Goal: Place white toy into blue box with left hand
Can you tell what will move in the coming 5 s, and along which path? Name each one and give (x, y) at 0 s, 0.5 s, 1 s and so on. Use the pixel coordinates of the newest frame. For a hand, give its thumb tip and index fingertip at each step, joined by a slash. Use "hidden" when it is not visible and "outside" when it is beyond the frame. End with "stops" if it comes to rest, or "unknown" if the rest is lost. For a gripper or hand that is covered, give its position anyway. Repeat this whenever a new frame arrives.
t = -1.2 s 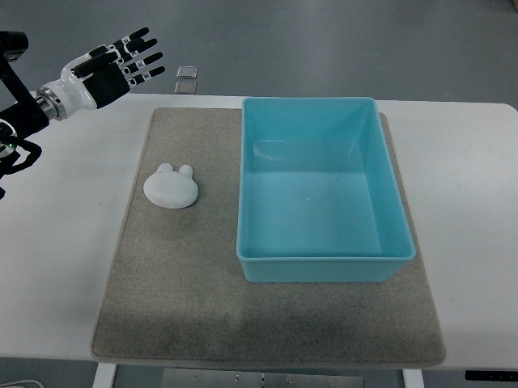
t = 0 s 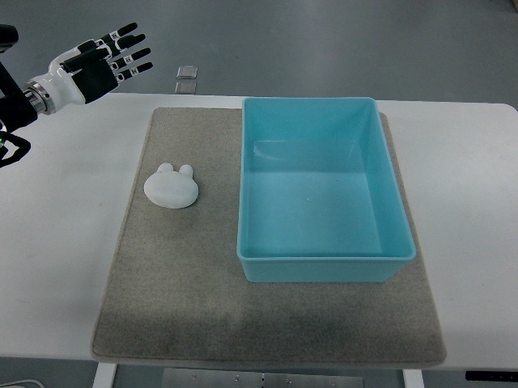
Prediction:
white bunny-shaped toy: (171, 188) (171, 188) (171, 188) (171, 188) (171, 188) (171, 188) (171, 188) (172, 189) (172, 186) (161, 160) (185, 113)
black and white robot hand: (134, 39)/(137, 25) (146, 54)/(149, 18) (163, 107)/(177, 49) (169, 180)/(197, 112) (157, 213)/(194, 152) (159, 216)/(193, 166) (159, 209)/(190, 168) (164, 205)/(187, 175) (168, 197)/(185, 173) (158, 170)/(173, 146) (181, 124)/(198, 98)

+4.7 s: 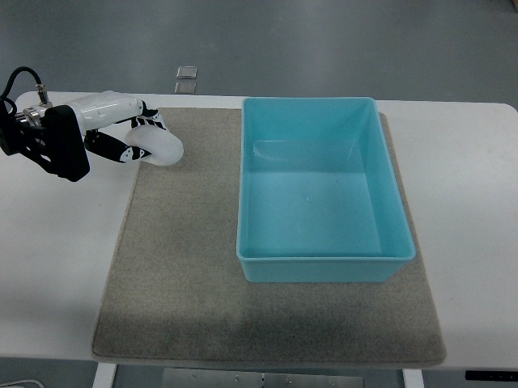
white bunny-shaped toy: (155, 144) (207, 91) (259, 107) (289, 145) (294, 173) (286, 210) (310, 206) (324, 205) stops
black and white robot hand: (151, 154)/(165, 129) (203, 102)/(222, 75) (254, 118)/(275, 92) (283, 155)/(304, 131) (290, 173)/(322, 138) (287, 160)/(330, 84) (260, 102)/(276, 30) (224, 72)/(226, 18) (179, 72)/(186, 47) (152, 65)/(161, 53) (148, 63)/(157, 51)

